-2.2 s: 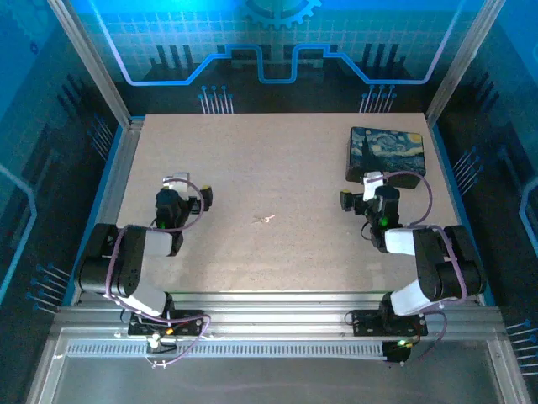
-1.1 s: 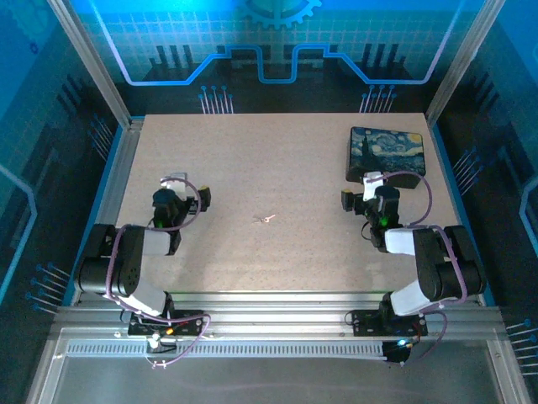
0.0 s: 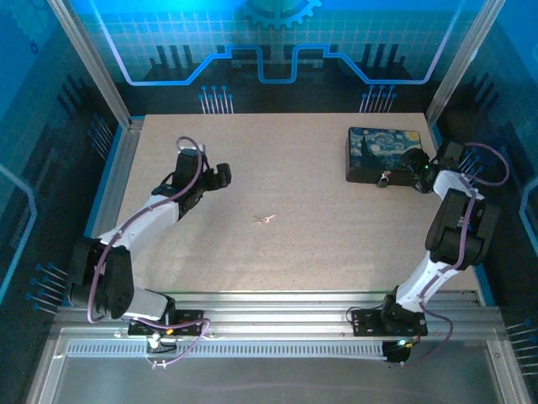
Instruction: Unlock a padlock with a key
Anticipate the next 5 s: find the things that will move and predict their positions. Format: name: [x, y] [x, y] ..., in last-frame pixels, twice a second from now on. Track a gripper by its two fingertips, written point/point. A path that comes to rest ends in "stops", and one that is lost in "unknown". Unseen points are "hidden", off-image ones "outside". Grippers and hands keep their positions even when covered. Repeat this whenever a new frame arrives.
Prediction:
Starry Night patterned box: [384, 157] [358, 157] [316, 164] [287, 170] stops
small dark padlock: [383, 180] [368, 178] [333, 182] [308, 187] [307, 188] [307, 188] [307, 188] hidden hidden hidden hidden
small silver keys on a ring: [264, 220] [264, 220] [264, 220] hidden hidden hidden hidden [292, 189] stops
robot's left gripper: [192, 171]/[221, 167] [196, 169]/[225, 166] [205, 175]/[233, 172] [243, 207]/[257, 210] [259, 211]/[268, 216] [264, 214]/[266, 215] [272, 207]/[272, 207] [287, 182]/[287, 182] [293, 181]/[293, 181] stops
robot's right gripper: [408, 157]/[420, 176] [399, 152]/[410, 165] [333, 153]/[346, 163] [320, 153]/[335, 164] [335, 157]/[351, 167] [335, 163]/[351, 173] [328, 178]/[342, 185] [297, 201]/[303, 200] [292, 189]/[299, 183] [290, 187]/[296, 182] [290, 186]/[293, 182]

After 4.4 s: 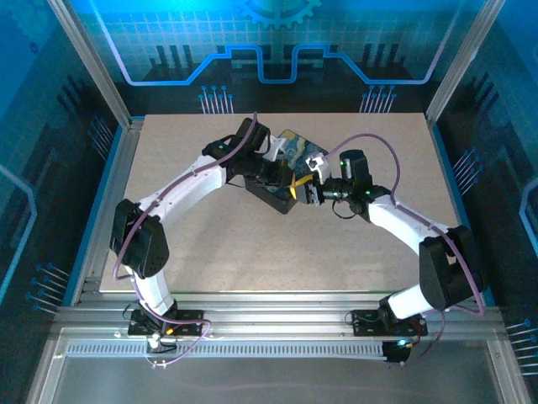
robot's left gripper: [293, 179]/[293, 179] [295, 180]/[295, 180] [294, 180]/[294, 180] [289, 178]/[299, 177] [282, 185]/[291, 183] [292, 181]/[297, 180] [293, 181]/[297, 180] [294, 183]/[297, 182] [294, 185]/[294, 185] [294, 193]/[294, 193] [297, 195]/[297, 195]
robot's right gripper: [291, 186]/[296, 182] [290, 185]/[294, 181] [292, 186]/[292, 186] [292, 184]/[292, 184] [305, 177]/[305, 177] [304, 175]/[304, 175] [302, 174]/[302, 174] [299, 175]/[299, 175] [298, 178]/[300, 179] [308, 180]/[313, 182] [304, 181]/[307, 179]

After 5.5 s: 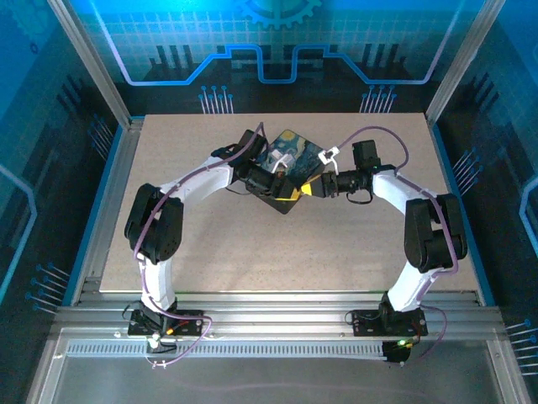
robot's right gripper: [302, 188]/[303, 186] [303, 190]/[303, 190] [305, 185]/[305, 185] [305, 185]/[305, 185] [302, 186]/[302, 186] [302, 187]/[302, 187] [302, 190]/[303, 190] [305, 184]/[308, 185] [300, 191]/[303, 190] [300, 195]/[300, 195] [300, 199]/[300, 199]

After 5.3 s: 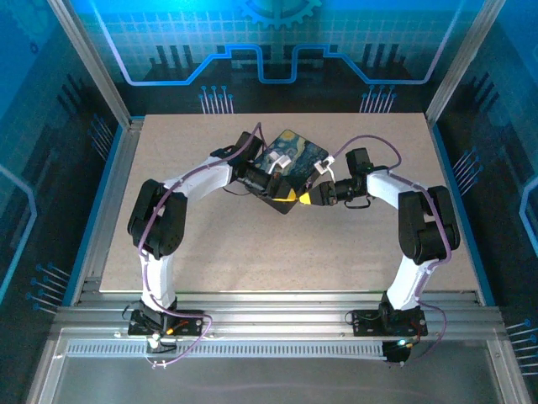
Starry Night patterned box: [286, 171] [286, 171] [286, 171] [285, 171] [283, 169] [280, 162] [277, 155] [277, 152] [278, 153] [279, 161] [286, 169]
small dark padlock: [307, 188] [307, 188] [307, 188] [307, 188] [307, 188] hidden hidden hidden hidden [280, 178] [288, 181]
small silver keys on a ring: [300, 199] [302, 199] [304, 199] [319, 194] [335, 188] [334, 188] [333, 188] [330, 189] [326, 192] [318, 205] [313, 198]
robot's left gripper: [295, 197]/[295, 197] [295, 196]/[295, 196] [294, 196]/[295, 196] [285, 192]/[296, 192] [304, 202]/[319, 203] [264, 180]/[282, 178] [275, 177]/[292, 175] [277, 174]/[287, 173] [280, 178]/[287, 178] [283, 180]/[290, 177] [296, 185]/[301, 180]
robot's right gripper: [300, 199]/[300, 199] [300, 200]/[301, 199] [301, 200]/[301, 200] [322, 194]/[322, 194] [342, 187]/[342, 187] [337, 189]/[337, 189] [335, 188]/[335, 188] [333, 188]/[333, 188] [327, 197]/[327, 197] [320, 205]/[320, 205] [313, 197]/[313, 197]

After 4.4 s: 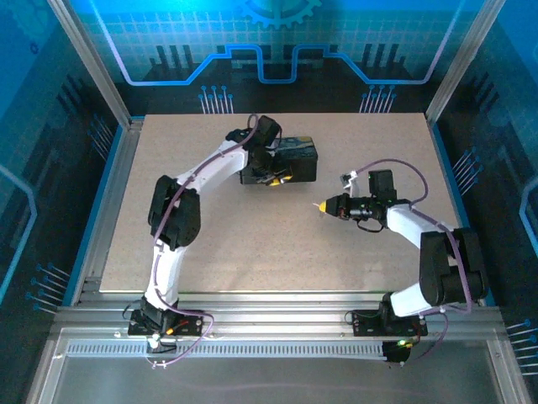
Starry Night patterned box: [278, 160] [286, 168] [291, 173] [290, 173] [289, 172] [287, 171] [286, 171] [283, 173] [280, 176] stops
small dark padlock: [279, 178] [287, 181] [293, 183] [293, 183] [292, 182] [291, 181] [289, 181] [288, 182] [283, 184] stops
small silver keys on a ring: [319, 205] [313, 199] [309, 194] [306, 191] [305, 188] [303, 187] [301, 185] [297, 185] [292, 188] stops
robot's left gripper: [281, 179]/[288, 177] [295, 186]/[300, 181] [298, 186]/[303, 180] [298, 186]/[303, 180] [297, 184]/[302, 178] [295, 183]/[300, 177] [294, 183]/[299, 177] [293, 185]/[298, 179] [287, 185]/[291, 179] stops
robot's right gripper: [321, 206]/[321, 206] [313, 197]/[313, 197] [312, 193]/[312, 193] [311, 190]/[311, 190] [309, 188]/[309, 188] [308, 186]/[308, 186] [305, 185]/[305, 185] [298, 184]/[298, 184] [290, 190]/[295, 185] [300, 189]/[302, 187] [295, 189]/[296, 189]

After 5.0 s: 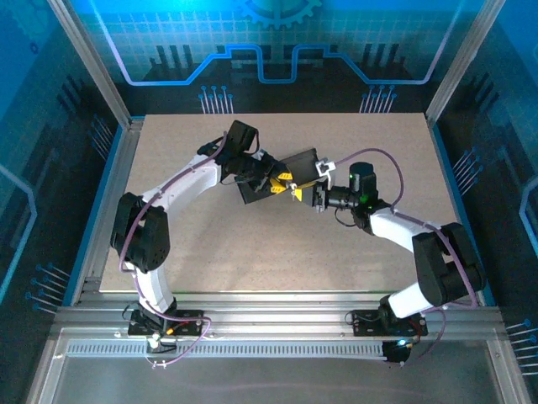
Starry Night patterned box: [278, 175] [275, 176] [270, 181] [267, 182] stops
small dark padlock: [282, 182] [278, 185] [274, 186] [272, 186] [270, 187] [269, 187] [269, 186] [268, 185] [271, 188] [274, 190] [272, 192]
small silver keys on a ring: [293, 188] [289, 191] [284, 194] [282, 193] [279, 193] [278, 193] [277, 193] [277, 193] [279, 194] stops
robot's left gripper: [286, 184]/[291, 177] [282, 186]/[287, 180] [276, 189]/[281, 183] [272, 191]/[278, 186] [271, 191]/[277, 185] [270, 190]/[276, 184] [268, 189]/[274, 183] [271, 190]/[276, 184] [274, 191]/[279, 185] [276, 193]/[282, 187] [275, 196]/[280, 190]
robot's right gripper: [295, 189]/[296, 189] [300, 190]/[304, 186] [290, 190]/[295, 183] [288, 189]/[292, 182] [282, 195]/[284, 188] [279, 193]/[281, 188] [277, 190]/[277, 188] [279, 190]/[279, 190] [278, 190]/[278, 190] [290, 186]/[296, 183] [284, 203]/[289, 193]

